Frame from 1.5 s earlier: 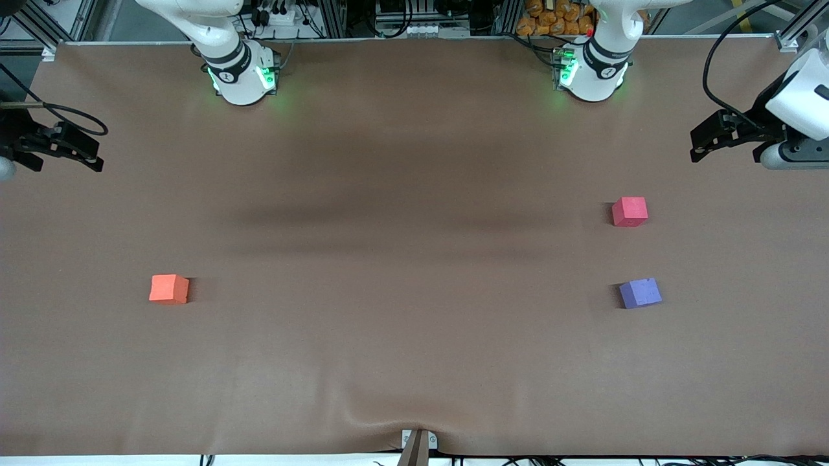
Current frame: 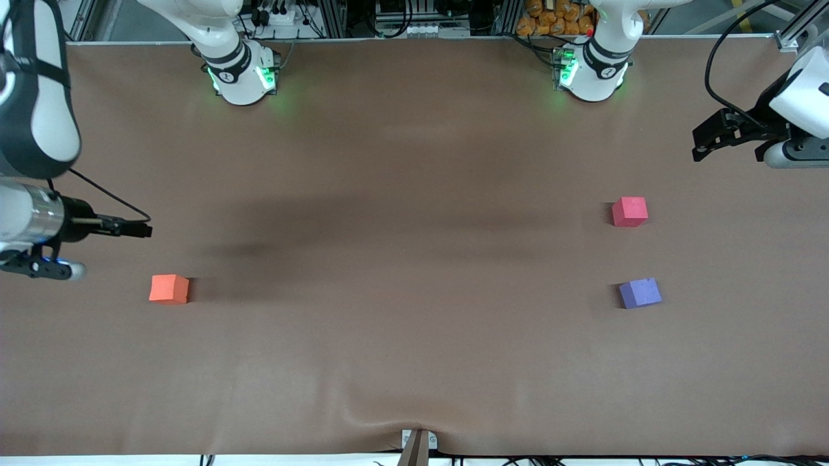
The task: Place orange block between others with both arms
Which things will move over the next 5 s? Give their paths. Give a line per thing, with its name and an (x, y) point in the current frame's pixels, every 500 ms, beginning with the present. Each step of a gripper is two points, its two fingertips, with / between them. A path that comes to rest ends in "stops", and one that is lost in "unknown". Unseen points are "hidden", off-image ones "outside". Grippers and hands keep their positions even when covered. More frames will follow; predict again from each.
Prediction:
orange block: (170, 289) (170, 289) (170, 289) (170, 289) (170, 289) (170, 289) (169, 290) (174, 293) (189, 296) (244, 300) (310, 295)
robot's right gripper: (108, 225)/(148, 230) (123, 258)/(162, 263) (131, 282)/(169, 285) (130, 281)/(166, 284) (136, 284)/(172, 282) (147, 286)/(181, 284) (151, 291)/(180, 289) (153, 294)/(173, 293) (175, 297)/(197, 292) (226, 300)/(247, 291) (310, 301)/(329, 290)

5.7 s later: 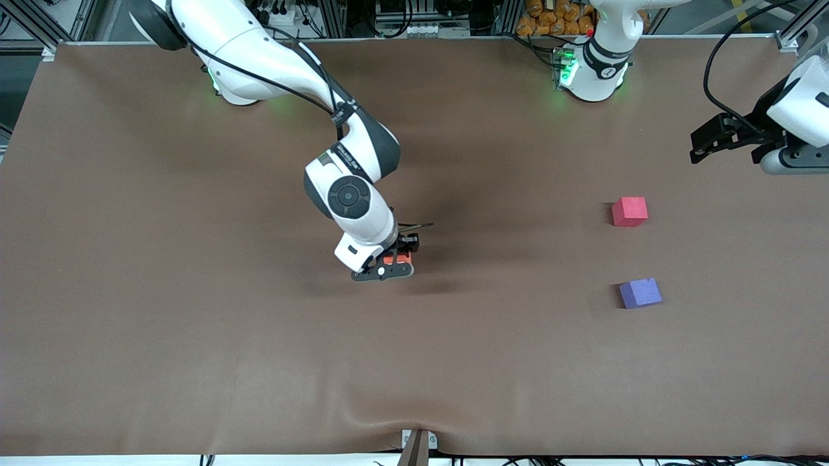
orange block: (396, 259) (404, 252) (409, 247) (409, 247) (409, 247) (409, 247) (409, 247) (409, 247) (427, 252) (489, 257) (573, 258)
robot's left gripper: (695, 159)/(751, 158) (694, 162)/(749, 161) (683, 166)/(736, 166) (636, 197)/(685, 202) (539, 238)/(582, 245) (437, 254)/(475, 256) (393, 247)/(428, 247) (393, 244)/(427, 244) (401, 246)/(421, 246) (472, 259)/(494, 255) (568, 251)/(588, 246)
robot's right gripper: (386, 256)/(405, 253) (396, 246)/(415, 245) (396, 247)/(419, 247) (379, 257)/(414, 256) (298, 273)/(338, 277) (170, 294)/(211, 299) (84, 289)/(124, 295) (85, 268)/(126, 273) (77, 240)/(124, 239) (97, 204)/(148, 199) (56, 188)/(111, 185)

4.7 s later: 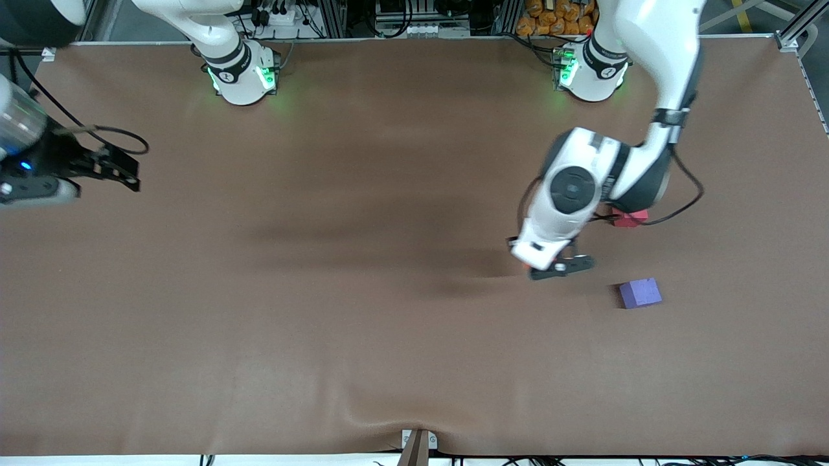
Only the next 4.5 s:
orange block: (536, 258) (603, 259) (615, 257) (626, 255) (635, 254) stops
robot's left gripper: (524, 251)/(545, 246) (592, 254)/(612, 250) (629, 249)/(648, 249) (630, 247)/(649, 248) (625, 252)/(644, 252) (622, 252)/(645, 253) (626, 253)/(662, 253) (670, 216)/(717, 216) (697, 188)/(753, 188) (702, 166)/(758, 167)
robot's right gripper: (82, 193)/(137, 187) (44, 190)/(98, 188) (48, 159)/(99, 163) (47, 155)/(99, 158) (42, 158)/(95, 159) (42, 158)/(95, 159) (42, 160)/(95, 161) (47, 172)/(99, 173) (50, 163)/(102, 164) (49, 162)/(101, 163)

